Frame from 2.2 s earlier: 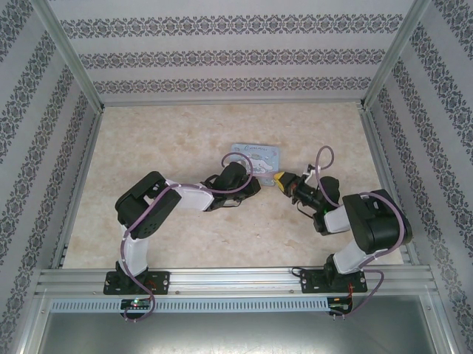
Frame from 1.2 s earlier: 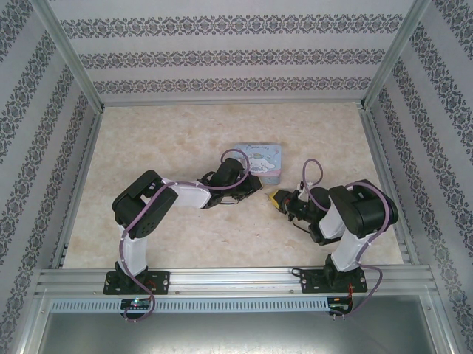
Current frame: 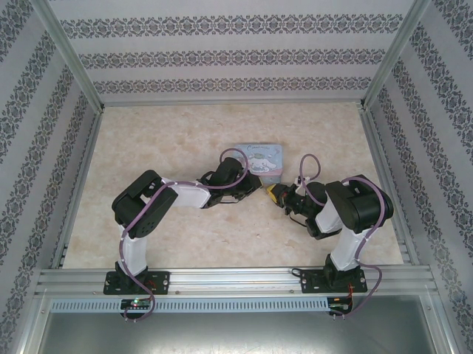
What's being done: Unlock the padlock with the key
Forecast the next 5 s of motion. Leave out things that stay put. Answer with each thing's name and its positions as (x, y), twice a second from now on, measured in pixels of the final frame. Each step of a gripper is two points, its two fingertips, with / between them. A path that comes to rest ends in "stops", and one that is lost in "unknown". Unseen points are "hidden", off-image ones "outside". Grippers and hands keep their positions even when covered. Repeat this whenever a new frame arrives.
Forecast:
light blue cartoon tin box: (259, 163) (258, 162) (258, 160) (256, 157) (255, 156) (254, 155) (253, 154) (252, 153) (253, 154) (254, 157) (256, 161)
small silver key: (264, 188) (263, 187) (263, 185) (263, 180) (263, 178) (263, 177) (263, 175) (262, 175) (261, 175) (262, 180) (262, 185)
robot's left gripper: (260, 185)/(261, 184) (259, 185)/(261, 184) (260, 181)/(261, 180) (259, 177)/(260, 176) (258, 173)/(259, 172) (259, 174)/(260, 172) (259, 173)/(260, 171) (258, 172)/(259, 171) (258, 172)/(258, 171) (259, 178)/(260, 177) (257, 182)/(258, 181)
robot's right gripper: (268, 188)/(268, 189) (267, 187)/(268, 188) (268, 184)/(268, 184) (267, 179)/(267, 179) (266, 175)/(266, 175) (267, 172)/(267, 173) (266, 171)/(266, 171) (263, 171)/(262, 171) (262, 171)/(262, 172) (263, 168)/(263, 178) (268, 180)/(270, 191)

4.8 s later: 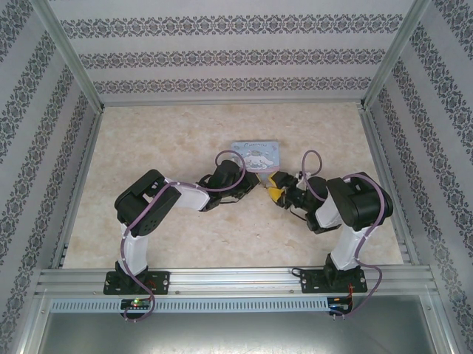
robot's right gripper: (269, 176)/(269, 188) (268, 183)/(271, 193) (264, 177)/(273, 182) (265, 190)/(273, 189) (265, 193)/(271, 191) (264, 191)/(269, 189) (265, 188)/(265, 187) stops

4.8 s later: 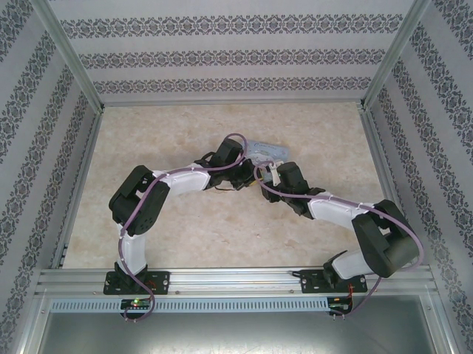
light blue cartoon tin box: (262, 161) (262, 161) (261, 162) (260, 162) (257, 162) (249, 155) stops
robot's left gripper: (260, 179)/(261, 178) (261, 179)/(262, 178) (261, 179)/(262, 178) (256, 184)/(257, 183) (251, 189)/(256, 186) (241, 192)/(254, 185) (229, 171)/(246, 162) (217, 165)/(235, 156) (216, 165)/(234, 155) (216, 164)/(234, 155) (216, 155)/(237, 149)
robot's right gripper: (265, 186)/(271, 184) (262, 184)/(268, 182) (262, 183)/(264, 183) (264, 186)/(275, 186) (262, 181)/(271, 185) (259, 157)/(266, 162) (262, 172)/(269, 175) (260, 177)/(267, 179) (254, 178)/(260, 179) (257, 178)/(257, 178) (260, 177)/(260, 177)

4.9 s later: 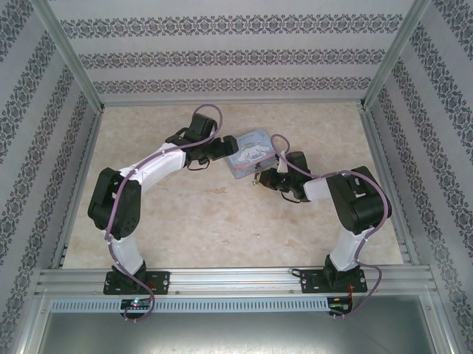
small blue padlock: (257, 175) (258, 174) (260, 172) (262, 169) (264, 165) (269, 159) (268, 164) (247, 182) (215, 202) (218, 201) (221, 201)
small silver key: (254, 182) (255, 181) (256, 180) (258, 177) (260, 173) (264, 167) (264, 172) (244, 191) (213, 212) (215, 212) (218, 212)
robot's left gripper: (214, 156)/(234, 149) (220, 161)/(242, 161) (220, 163)/(243, 163) (222, 163)/(245, 164) (223, 163)/(246, 164) (224, 163)/(246, 164) (224, 163)/(247, 164) (221, 155)/(246, 155) (200, 155)/(225, 152) (194, 157)/(219, 154) (172, 156)/(198, 152)
robot's right gripper: (260, 178)/(260, 178) (262, 177)/(262, 177) (262, 176)/(262, 176) (264, 172)/(264, 173) (266, 167)/(266, 168) (272, 159)/(272, 159) (274, 167)/(274, 168) (244, 189)/(244, 189) (217, 205)/(218, 206) (232, 192)/(242, 200) (263, 168)/(281, 176)

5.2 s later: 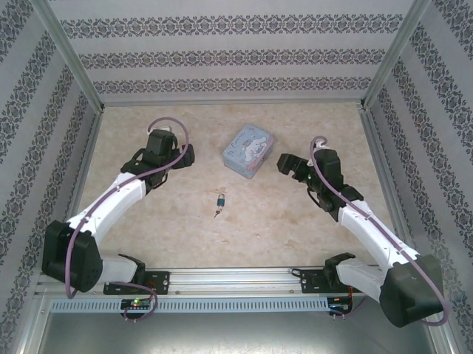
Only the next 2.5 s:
robot's left gripper: (161, 155)/(187, 151) (126, 157)/(153, 152) (135, 169)/(161, 167) (139, 166)/(164, 165) stops
robot's right gripper: (282, 158)/(304, 166) (311, 151)/(336, 159) (316, 156)/(342, 162) (306, 168)/(331, 169) (306, 159)/(331, 160) (305, 159)/(331, 160)

